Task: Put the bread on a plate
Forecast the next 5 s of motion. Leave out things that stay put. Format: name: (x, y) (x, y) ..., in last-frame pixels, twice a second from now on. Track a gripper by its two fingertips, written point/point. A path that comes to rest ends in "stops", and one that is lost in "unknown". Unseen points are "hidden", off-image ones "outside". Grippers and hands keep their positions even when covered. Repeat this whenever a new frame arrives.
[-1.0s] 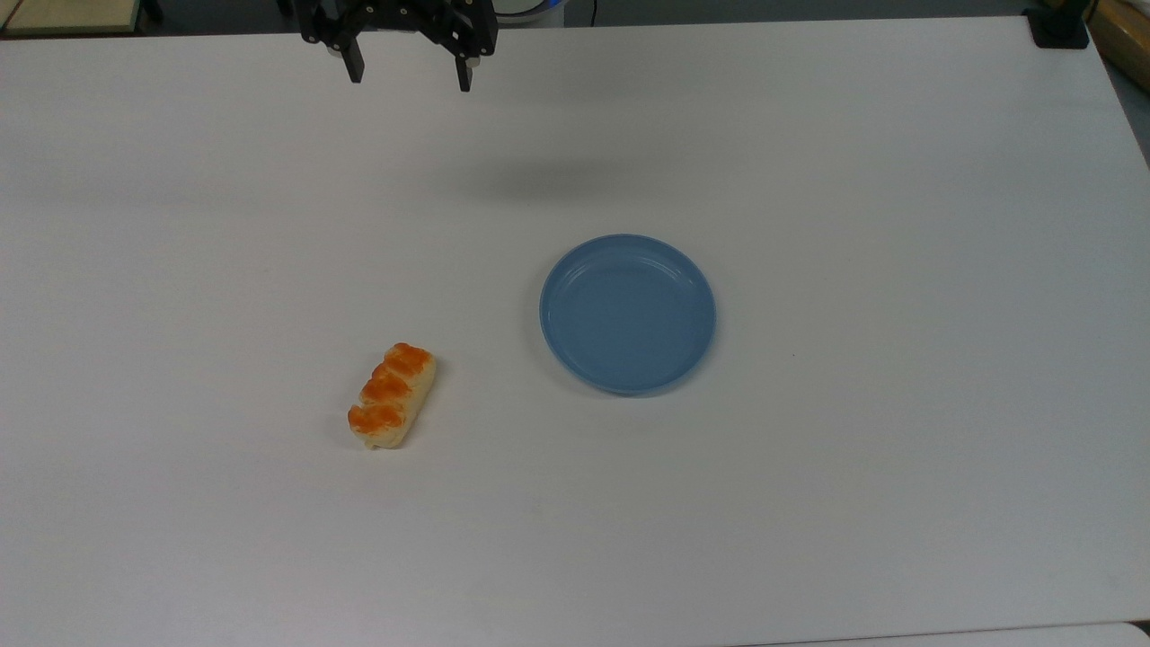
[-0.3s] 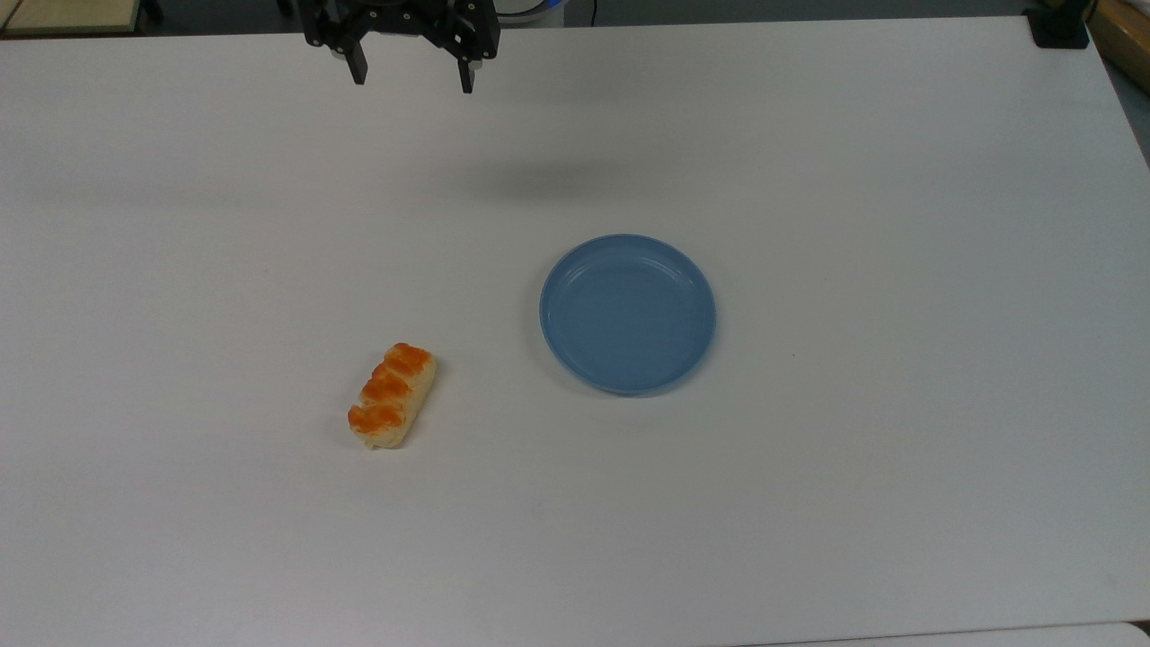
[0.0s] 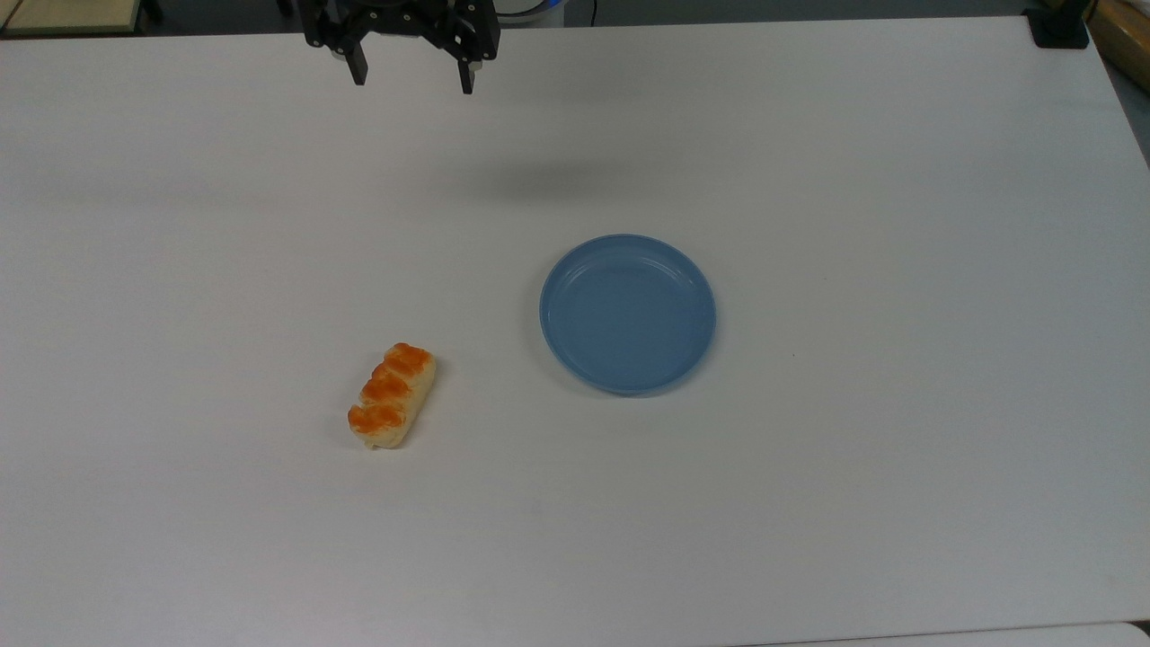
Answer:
gripper: (364, 74)/(465, 84) (364, 74)/(465, 85) (364, 74)/(465, 85) (364, 74)/(465, 85) (365, 79)/(466, 90) (365, 175)/(458, 200) (334, 282)/(414, 320) (324, 319)/(399, 359) (343, 361)/(412, 402) (369, 368)/(436, 406) (387, 389)/(404, 398)

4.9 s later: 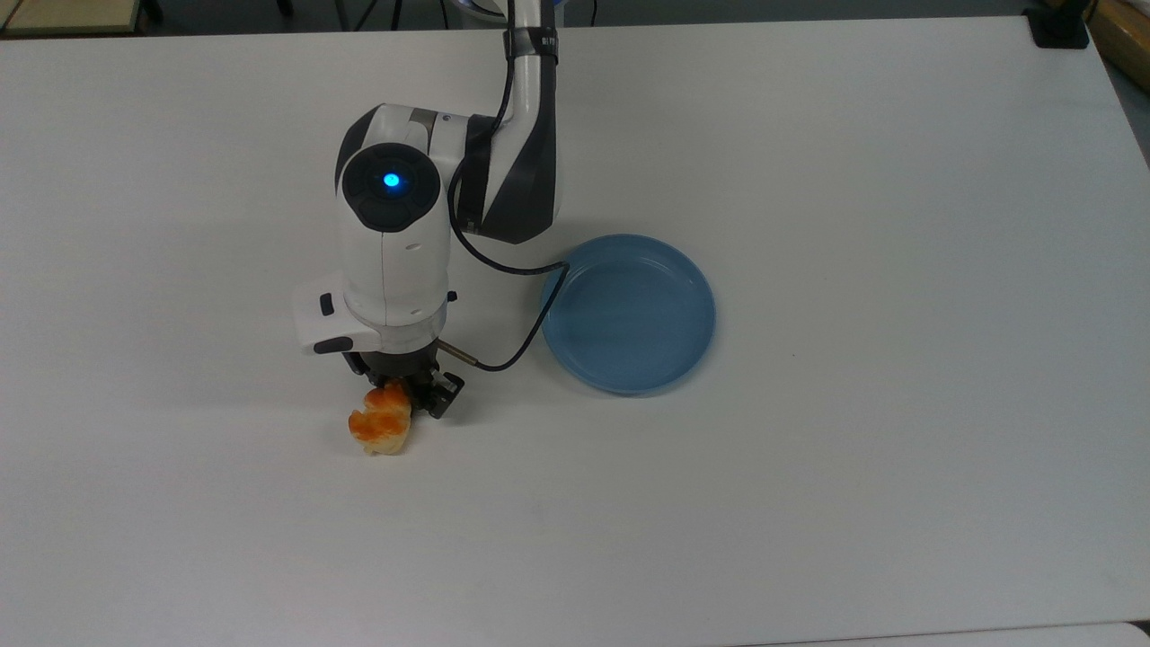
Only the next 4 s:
golden bread roll: (390, 401) (370, 399) (405, 355) (558, 314) (628, 294) (627, 300) (634, 311) stops
gripper: (384, 385)/(414, 402) (375, 392)/(389, 400) (396, 357)/(414, 365) (551, 313)/(572, 319) (618, 285)/(639, 289) (613, 285)/(632, 290) (610, 291)/(652, 303) (597, 284)/(670, 305) (569, 259)/(652, 283)

